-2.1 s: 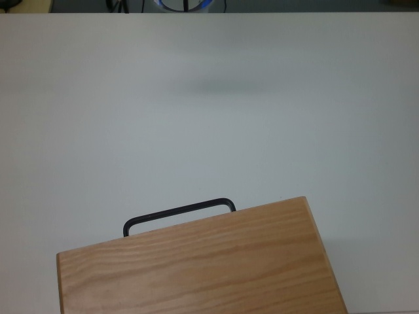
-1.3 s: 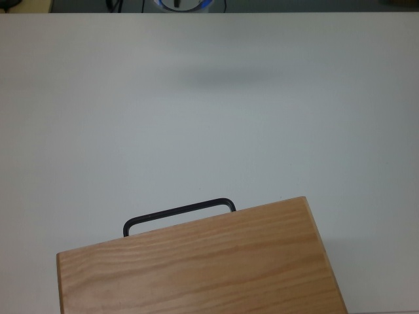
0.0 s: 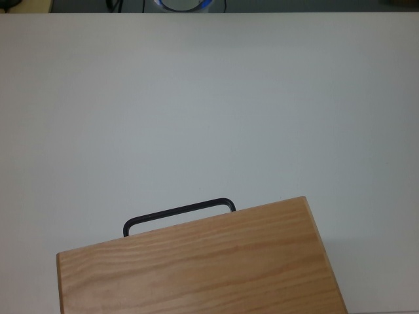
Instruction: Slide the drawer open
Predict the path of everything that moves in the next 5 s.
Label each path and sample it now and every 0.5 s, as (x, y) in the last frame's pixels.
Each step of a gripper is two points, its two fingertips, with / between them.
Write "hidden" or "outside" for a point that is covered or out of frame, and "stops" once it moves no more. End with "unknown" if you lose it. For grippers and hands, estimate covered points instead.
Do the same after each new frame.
wooden drawer with black handle: (200, 298) (200, 298) (200, 298) (200, 298) (200, 298) (200, 298) (200, 298) (200, 298) (200, 296) (196, 280) (191, 256)
black two-finger gripper: outside outside (151, 57)/(153, 49) (148, 134)/(152, 121) (180, 206)/(177, 187) (203, 219)/(194, 204) (197, 218)/(189, 206) (194, 212)/(188, 207) (194, 210)/(190, 207) (187, 195)/(184, 192) (178, 173)/(174, 169)

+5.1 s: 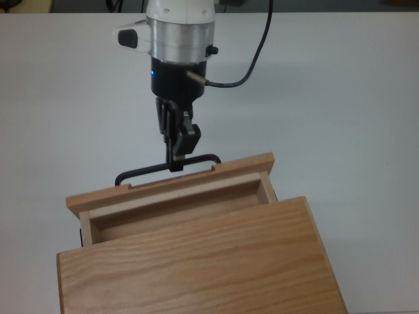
wooden drawer with black handle: (190, 253) (179, 205) (168, 159) stops
black two-finger gripper: (176, 169)/(173, 166) (160, 128)/(158, 124) (153, 80)/(151, 77) (143, 72)/(141, 67) (153, 24)/(151, 20) outside (174, 14)/(116, 3) (181, 17)/(121, 10) (185, 15)/(125, 12) (188, 8)/(128, 7) (190, 4)/(130, 4)

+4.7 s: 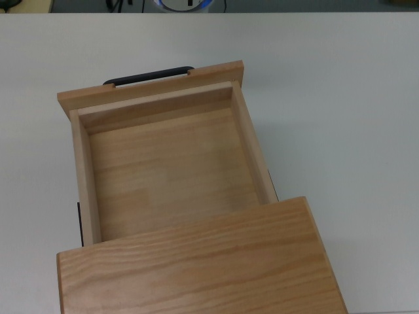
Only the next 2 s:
black two-finger gripper: (190, 5)/(130, 4) (190, 4)/(130, 3) (190, 3)/(130, 2) (174, 1)/(144, 0) (160, 1)/(156, 1)

